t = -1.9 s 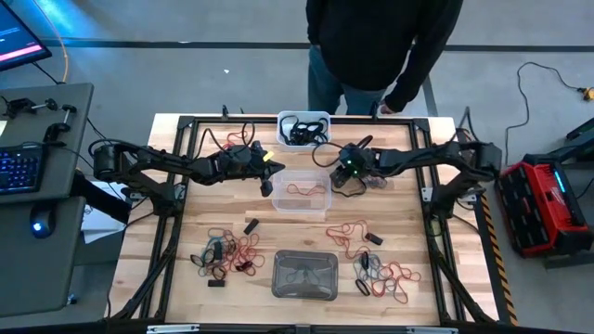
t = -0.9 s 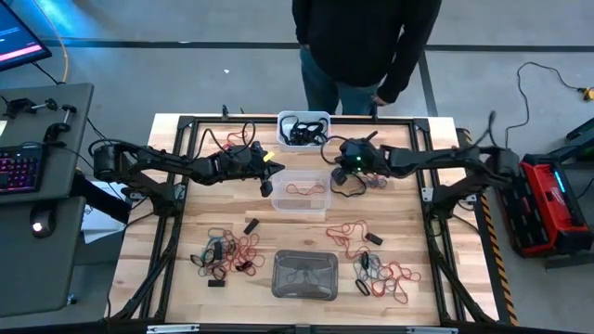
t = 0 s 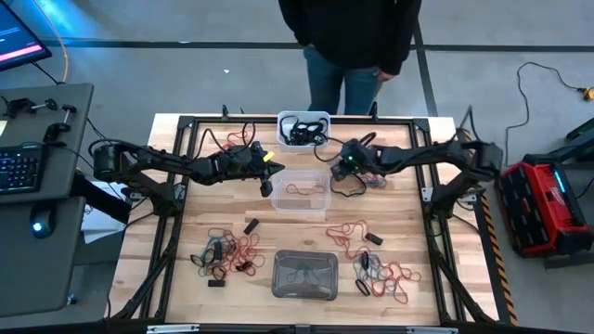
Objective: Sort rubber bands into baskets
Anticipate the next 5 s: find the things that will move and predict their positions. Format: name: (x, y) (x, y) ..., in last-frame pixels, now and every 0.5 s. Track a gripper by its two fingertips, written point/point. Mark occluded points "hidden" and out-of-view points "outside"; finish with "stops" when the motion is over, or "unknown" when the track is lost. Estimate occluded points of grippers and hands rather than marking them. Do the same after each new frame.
robot's right gripper: (338, 165)/(345, 161) (339, 165)/(344, 163) (336, 159)/(336, 159) (335, 168)/(340, 165) (335, 170)/(339, 167) (335, 163)/(335, 163) (342, 160)/(342, 160) (353, 151)/(353, 151) (374, 144)/(374, 144) (379, 146)/(385, 143) (351, 172)/(355, 163)

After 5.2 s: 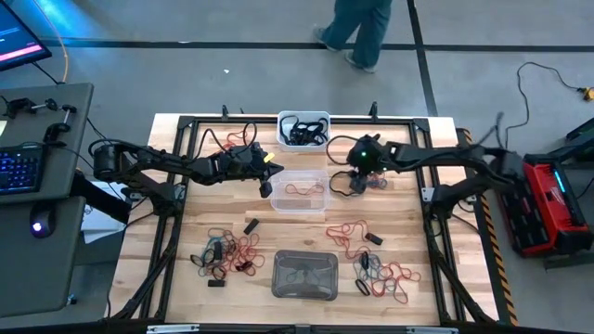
large black rubber band: (347, 184) (347, 184) (346, 182) (346, 182) (346, 182) (345, 181) (345, 181) (345, 180) (340, 173) (332, 164) (325, 156)
robot's right gripper: (347, 175)/(350, 167) (342, 176)/(343, 173) (336, 157)/(336, 157) (336, 155)/(337, 153) (339, 172)/(340, 166) (338, 167)/(338, 167) (329, 154)/(329, 154) (340, 167)/(341, 162) (341, 172)/(342, 167) (341, 169)/(341, 169) (333, 152)/(333, 152)

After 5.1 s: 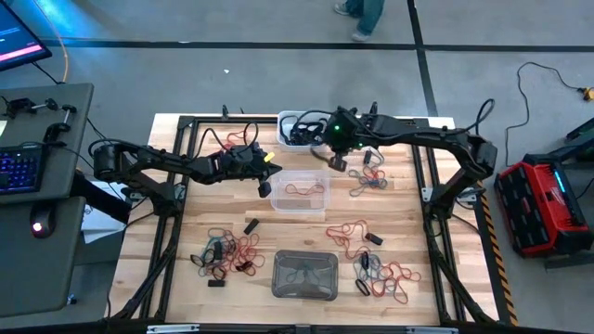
large black rubber band: (324, 154) (309, 146) (303, 134) stops
robot's left gripper: (282, 169)/(282, 169) (282, 169)/(282, 169) (283, 169)/(283, 169) (283, 169)/(283, 169) (283, 169)/(283, 169) (284, 168)/(284, 168) (282, 170)/(282, 170) (268, 195)/(269, 196) (252, 215)/(254, 221) (251, 221)/(254, 227) (252, 224)/(254, 231)
robot's right gripper: (329, 147)/(329, 147) (307, 123)/(307, 123) (307, 117)/(307, 117) (306, 122)/(306, 122) (304, 125)/(309, 120) (308, 122)/(309, 121) (314, 142)/(314, 142) (324, 156)/(324, 156) stops

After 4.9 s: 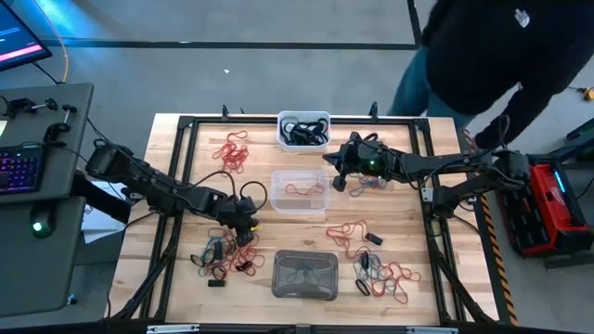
short wide black rubber band: (251, 226) (257, 211) hidden hidden hidden (298, 133) stops
robot's left gripper: (251, 224)/(254, 231) (255, 222)/(255, 222) (268, 181)/(268, 181) (282, 138)/(282, 138) (294, 131)/(294, 131) (292, 133)/(292, 134) (293, 129)/(294, 134) (292, 126)/(293, 132) (300, 130)/(300, 131) (287, 149)/(287, 149) (258, 187)/(258, 187)

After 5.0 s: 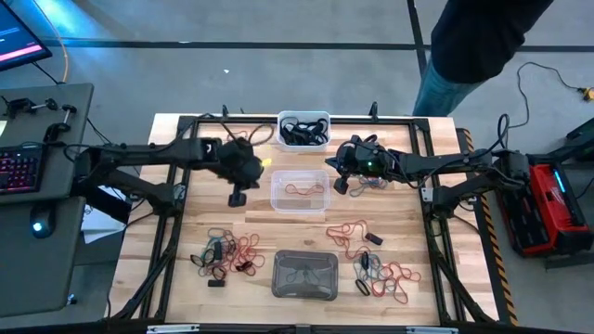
long wide black rubber band: (217, 250) (217, 250) (217, 250) (217, 250) (217, 250) (218, 253) (229, 244) (250, 214) (281, 159) (307, 133) (305, 135)
robot's left gripper: (258, 187)/(258, 187) (247, 207)/(247, 207) (228, 235)/(228, 235) (221, 242)/(220, 247) (217, 241)/(216, 249) (213, 247)/(213, 249) (221, 240)/(221, 240) (243, 211)/(243, 211) (274, 153)/(274, 153) (293, 128)/(293, 128) (292, 127)/(292, 127)

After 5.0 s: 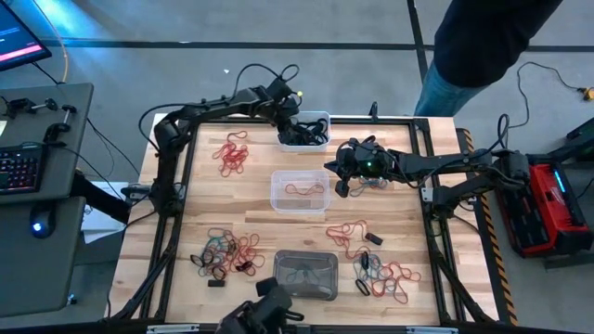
small black rubber band: (231, 247) (231, 247) (231, 247) (231, 247) (231, 247) (231, 247) (231, 247) (231, 247) (236, 237) (275, 176) (299, 141)
robot's left gripper: (292, 127)/(292, 127) (295, 128)/(296, 133) (294, 136)/(295, 142) (292, 157)/(291, 164) (259, 192)/(258, 200) (233, 229)/(232, 237) (232, 238)/(232, 245) (230, 238)/(230, 244) (238, 229)/(238, 229) (277, 169)/(277, 169) (296, 123)/(296, 124)

